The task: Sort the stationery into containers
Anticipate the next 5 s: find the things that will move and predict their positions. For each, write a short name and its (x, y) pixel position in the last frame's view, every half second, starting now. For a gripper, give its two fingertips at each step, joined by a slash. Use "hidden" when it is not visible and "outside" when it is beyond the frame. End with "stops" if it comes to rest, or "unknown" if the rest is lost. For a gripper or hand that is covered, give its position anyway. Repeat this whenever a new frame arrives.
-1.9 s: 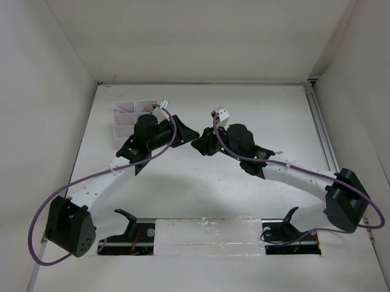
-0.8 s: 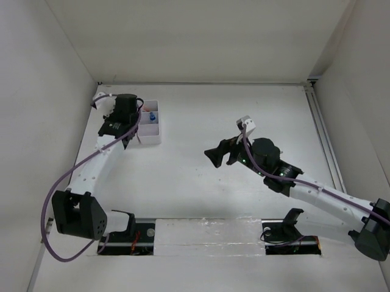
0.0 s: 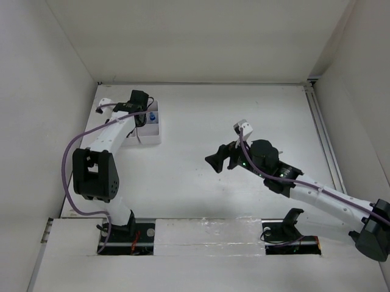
robot's left gripper: (120, 132)/(122, 127) (116, 124)/(119, 120) (122, 116)/(127, 113) (124, 123)/(129, 120) (125, 118)/(131, 116) (126, 122)/(131, 120) (123, 125)/(128, 123) (122, 125)/(127, 123) (119, 128)/(128, 124) (114, 126)/(134, 116) (144, 127)/(165, 114)
robot's right gripper: (205, 158)/(221, 148) (204, 160)/(219, 149) (203, 162)/(217, 151) (205, 166)/(218, 153) (205, 167)/(217, 154) (205, 167)/(218, 155) (205, 167)/(218, 154) (205, 167)/(217, 154) (205, 168)/(217, 155) (206, 165)/(219, 153) (242, 140)/(261, 147)

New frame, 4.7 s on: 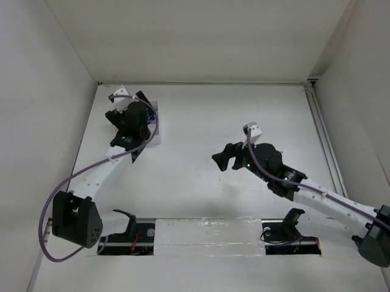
black-handled scissors: (264, 157) (264, 157) (264, 157) (264, 158) (265, 159) (252, 150) (218, 150) (212, 152) (212, 148) (190, 129) (156, 130)
robot's left gripper: (122, 116)/(142, 103) (143, 140)/(165, 130) (148, 131)/(171, 123) (152, 132)/(175, 125) (149, 132)/(172, 126) (170, 135)/(193, 133) (194, 138)/(213, 141) (202, 138)/(220, 139) (215, 138)/(216, 138) (203, 122)/(204, 122) (148, 120)/(149, 119)
robot's right gripper: (213, 154)/(230, 149) (253, 143)/(269, 155) (263, 159)/(271, 169) (261, 161)/(269, 170) (264, 164)/(266, 167) (254, 156)/(254, 156) (223, 154)/(223, 154) (217, 159)/(217, 159) (216, 155)/(216, 155) (215, 152)/(234, 144) (219, 153)/(239, 147)

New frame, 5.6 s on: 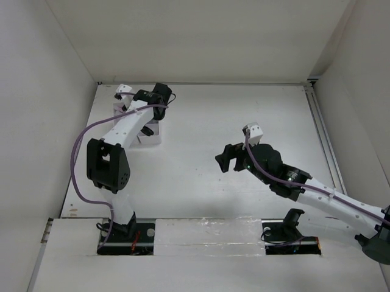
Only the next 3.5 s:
robot's left gripper: (131, 121)/(131, 120) (128, 112)/(128, 111) (130, 117)/(131, 116) (132, 120)/(133, 118) (136, 122)/(142, 114) (119, 110)/(136, 89) (107, 137)/(129, 122) (115, 144)/(137, 132)
robot's right gripper: (216, 156)/(235, 150) (214, 157)/(233, 150) (214, 158)/(232, 151) (212, 160)/(231, 152) (210, 161)/(228, 152) (214, 153)/(233, 146) (253, 134)/(276, 133) (278, 137)/(300, 138)

